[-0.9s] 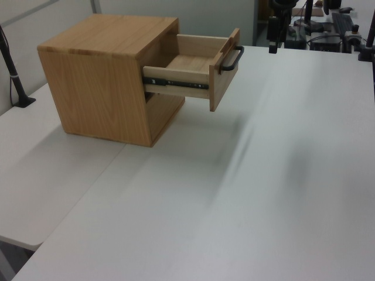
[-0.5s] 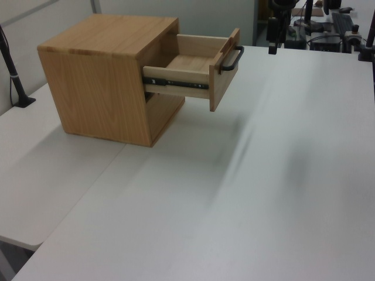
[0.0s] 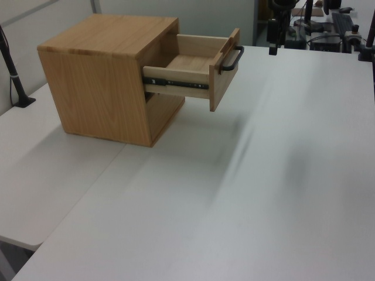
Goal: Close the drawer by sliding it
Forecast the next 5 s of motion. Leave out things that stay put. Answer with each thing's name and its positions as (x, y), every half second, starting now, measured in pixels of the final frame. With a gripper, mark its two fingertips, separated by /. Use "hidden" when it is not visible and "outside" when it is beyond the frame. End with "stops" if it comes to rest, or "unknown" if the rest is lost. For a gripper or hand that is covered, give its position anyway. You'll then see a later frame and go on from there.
wooden drawer with black handle: (196, 68) (196, 68) (196, 68) (196, 68) (185, 67) (160, 65) (145, 63) (143, 63) (142, 63) (142, 63) (139, 63)
gripper: (280, 45)/(273, 55) (276, 54)/(276, 55) (267, 67)/(267, 67) (250, 81)/(250, 81) (230, 81)/(230, 81) (194, 73)/(194, 73) (175, 68)/(175, 68) (175, 68)/(175, 68) (196, 76)/(196, 76) (180, 68)/(180, 68) (170, 68)/(170, 69)

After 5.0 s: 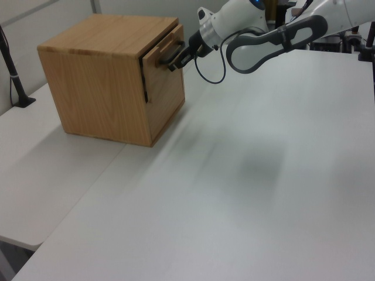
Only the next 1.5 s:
gripper: (171, 69)/(170, 69) (166, 68)/(165, 68) (181, 76)/(181, 76) (225, 77)/(225, 77)

